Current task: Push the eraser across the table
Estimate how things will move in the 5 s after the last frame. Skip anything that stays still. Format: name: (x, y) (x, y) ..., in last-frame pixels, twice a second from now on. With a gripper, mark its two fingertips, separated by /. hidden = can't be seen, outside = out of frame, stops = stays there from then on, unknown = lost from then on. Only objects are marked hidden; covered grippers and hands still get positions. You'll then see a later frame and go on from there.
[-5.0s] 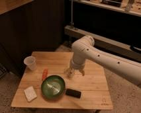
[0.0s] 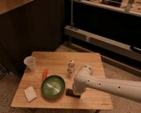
robot's right gripper: (76, 93)/(75, 93) (77, 94)/(75, 94) (77, 94)/(75, 94) (75, 99)/(74, 99) (72, 104)/(71, 104) (72, 103)/(71, 103) (72, 103)/(70, 102) (71, 101)/(69, 101) (71, 100)/(70, 100) (72, 98)/(71, 98) (73, 97)/(72, 96)

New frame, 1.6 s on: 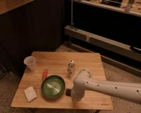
black eraser: (73, 93) (73, 93) (73, 93) (73, 93) (73, 93) (73, 93) (73, 92) (73, 92) (73, 92) (73, 91) (73, 90)
robot's right gripper: (75, 100)/(73, 100) (72, 104)/(71, 104) (72, 103)/(71, 103) (72, 102)/(70, 102) (72, 101)/(69, 101) (72, 100)/(71, 99) (73, 98)/(72, 97) (73, 96)/(72, 96) (73, 95)/(72, 95) (73, 94)/(72, 94) (73, 93)/(72, 93)

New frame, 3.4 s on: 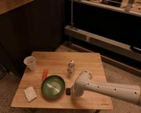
black eraser: (73, 92) (73, 92) (73, 91) (73, 91) (73, 90) (73, 89) (73, 89) (73, 88) (73, 88) (73, 87) (73, 86)
robot's right gripper: (73, 97)/(72, 96) (73, 95)/(72, 95) (73, 94)/(72, 94) (73, 93)/(72, 93) (73, 93)/(72, 93) (72, 92)/(72, 92) (72, 92)/(71, 92) (72, 92)/(71, 91) stops

